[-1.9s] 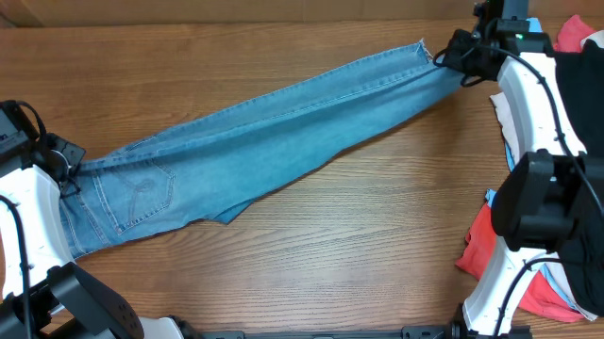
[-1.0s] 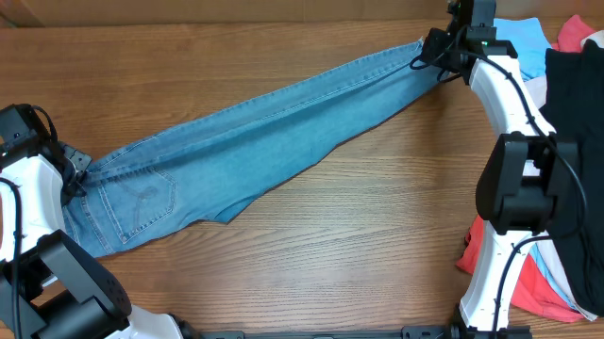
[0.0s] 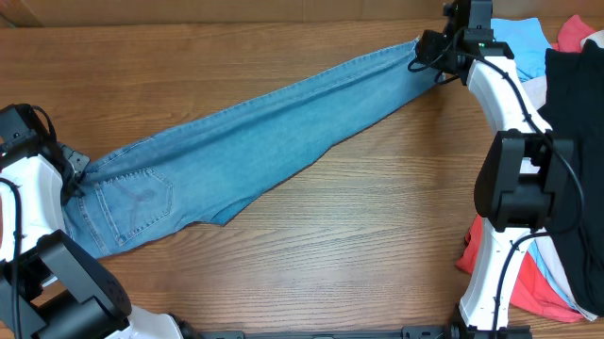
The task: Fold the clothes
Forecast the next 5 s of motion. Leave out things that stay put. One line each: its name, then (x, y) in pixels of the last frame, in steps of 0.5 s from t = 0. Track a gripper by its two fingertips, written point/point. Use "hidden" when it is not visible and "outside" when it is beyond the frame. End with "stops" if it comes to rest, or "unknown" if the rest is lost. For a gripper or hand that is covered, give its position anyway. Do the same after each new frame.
blue denim jeans: (241, 153) (241, 153) (241, 153) (238, 148) (231, 137) stops
robot's left gripper: (68, 183)/(69, 182) (66, 187)/(68, 184) (94, 203)/(94, 203) (118, 219)/(120, 216) (96, 176)/(97, 175) (125, 157)/(127, 155) (140, 152)/(142, 150) stops
robot's right gripper: (418, 48)/(436, 53) (389, 70)/(398, 70) (403, 82)/(416, 83) (427, 89)/(441, 92) (429, 82)/(446, 85) (433, 48)/(447, 50) (421, 67)/(433, 69) (427, 65)/(427, 65) (429, 58)/(429, 58) (430, 41)/(430, 41) (430, 78)/(455, 84)

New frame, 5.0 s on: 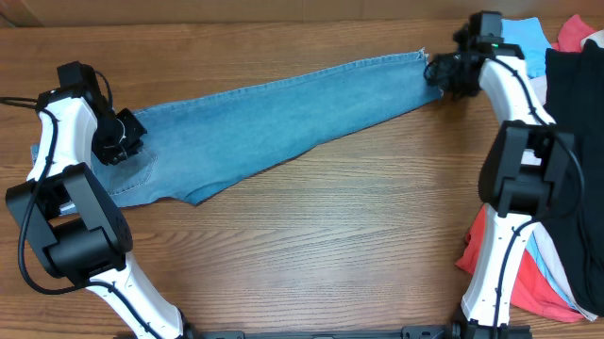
blue denim jeans: (232, 134) (232, 134) (232, 134) (244, 134) (272, 135) (259, 139) (247, 139) stops
robot's left gripper: (138, 151)/(140, 149) (138, 152)/(141, 150) (139, 153)/(141, 151) (143, 154)/(143, 154) (137, 149)/(137, 149) (137, 154)/(139, 152) (137, 156)/(140, 153) (137, 156)/(140, 153) (137, 156)/(140, 153) (120, 165)/(140, 151) (91, 164)/(117, 145)
robot's right gripper: (430, 78)/(455, 84) (426, 90)/(448, 100) (420, 84)/(424, 85) (451, 86)/(452, 86) (498, 90)/(498, 90) (352, 104)/(353, 104) (272, 125)/(272, 125) (259, 131)/(259, 131) (244, 135)/(257, 131) (288, 131)/(304, 127) (347, 111)/(365, 110)

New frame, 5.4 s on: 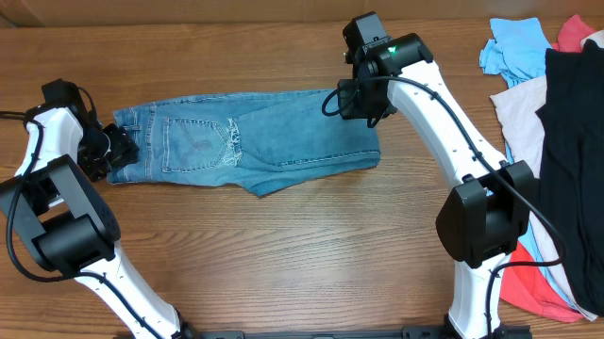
blue denim jeans: (244, 140) (244, 140) (240, 142) (240, 142) (240, 142) (240, 142) (240, 143) (240, 143) (229, 143) (169, 140) (183, 133)
robot's left gripper: (113, 173)/(137, 155) (133, 157)/(133, 157) (100, 183)/(127, 157) (91, 172)/(117, 149) (101, 161)/(126, 137) (105, 161)/(127, 137) (110, 159)/(125, 146) (121, 154)/(121, 153) (105, 150)/(105, 150) (25, 128)/(25, 128) (132, 54)/(132, 54)
robot's right gripper: (346, 113)/(364, 112) (347, 114)/(364, 113) (347, 114)/(364, 113) (347, 114)/(364, 113) (347, 114)/(364, 113) (347, 114)/(364, 113) (347, 115)/(365, 114) (347, 115)/(365, 114) (359, 108)/(377, 109) (422, 99)/(439, 104) (422, 101)/(439, 105)

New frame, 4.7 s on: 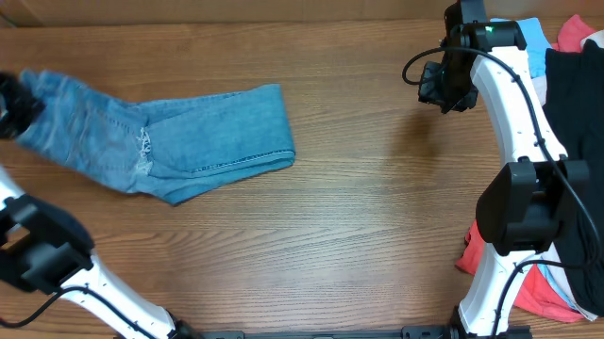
blue denim jeans: (159, 137) (195, 131) (232, 124) (242, 122) (245, 121) (255, 124) (262, 126) (266, 126) (267, 126) (268, 128) (265, 133)
robot's left gripper: (45, 101)/(45, 101) (165, 50)/(166, 49) (216, 53)/(216, 53) (215, 54)/(215, 54) (226, 48)/(226, 48) (276, 64)/(276, 64) (282, 72)/(283, 72) (293, 81)/(293, 81) (293, 81)/(293, 81) (288, 84)/(301, 80) (281, 82)/(300, 76)
robot's right gripper: (423, 101)/(441, 105) (418, 100)/(435, 104) (357, 121)/(372, 122) (309, 146)/(321, 144) (308, 148)/(320, 147) (308, 149)/(320, 147) (308, 150)/(320, 148) (308, 150)/(320, 148) (313, 150)/(327, 149) (348, 118)/(365, 119) (348, 125)/(366, 126)

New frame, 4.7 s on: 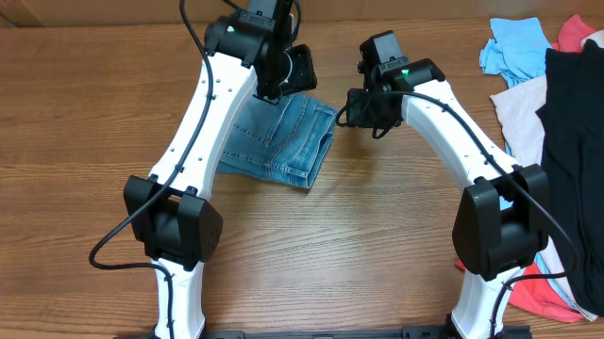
blue denim jeans: (270, 135) (260, 131) (256, 130) (253, 139) (251, 159) (251, 173) (253, 180) (257, 195) (259, 202) stops
robot's left gripper: (295, 86)/(314, 80) (228, 80)/(248, 75) (209, 110)/(227, 107) (211, 154)/(225, 151) (222, 207)/(228, 204) (191, 120)/(225, 117) (188, 144)/(224, 147) (208, 189)/(214, 188) (200, 195)/(219, 191) (199, 135)/(237, 137) (222, 152)/(253, 157)
robot's right gripper: (349, 119)/(367, 120) (333, 135)/(351, 134) (300, 153)/(319, 149) (306, 169)/(322, 166) (337, 136)/(355, 134) (361, 116)/(385, 115) stops

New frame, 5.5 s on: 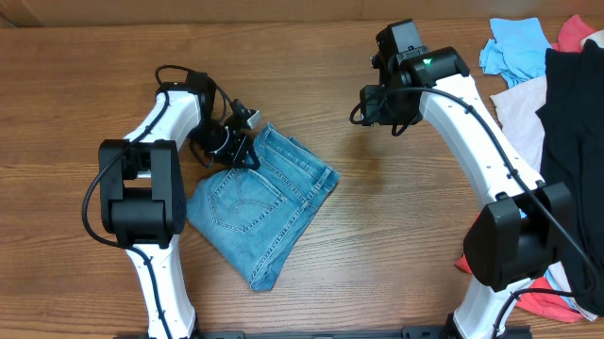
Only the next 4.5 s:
blue denim jeans: (261, 203) (220, 178) (126, 165) (99, 138) (98, 133) (98, 132) (98, 132) (82, 136) (72, 138) (72, 138)
robot's left gripper: (255, 165)/(256, 165) (196, 146)/(197, 146) (79, 156)/(81, 155) (59, 121)/(62, 120) (30, 112)/(74, 91) (174, 100)/(175, 100) (152, 132)/(156, 131) (122, 148)/(126, 146) (122, 147)/(142, 137) (195, 106)/(237, 107)
robot's right gripper: (364, 117)/(389, 116) (369, 117)/(394, 117) (373, 119)/(398, 119) (374, 122)/(399, 123) (375, 125)/(400, 126) (376, 128)/(401, 128) (377, 131)/(403, 132) (377, 131)/(403, 132) (377, 131)/(404, 131) (365, 111)/(410, 111)

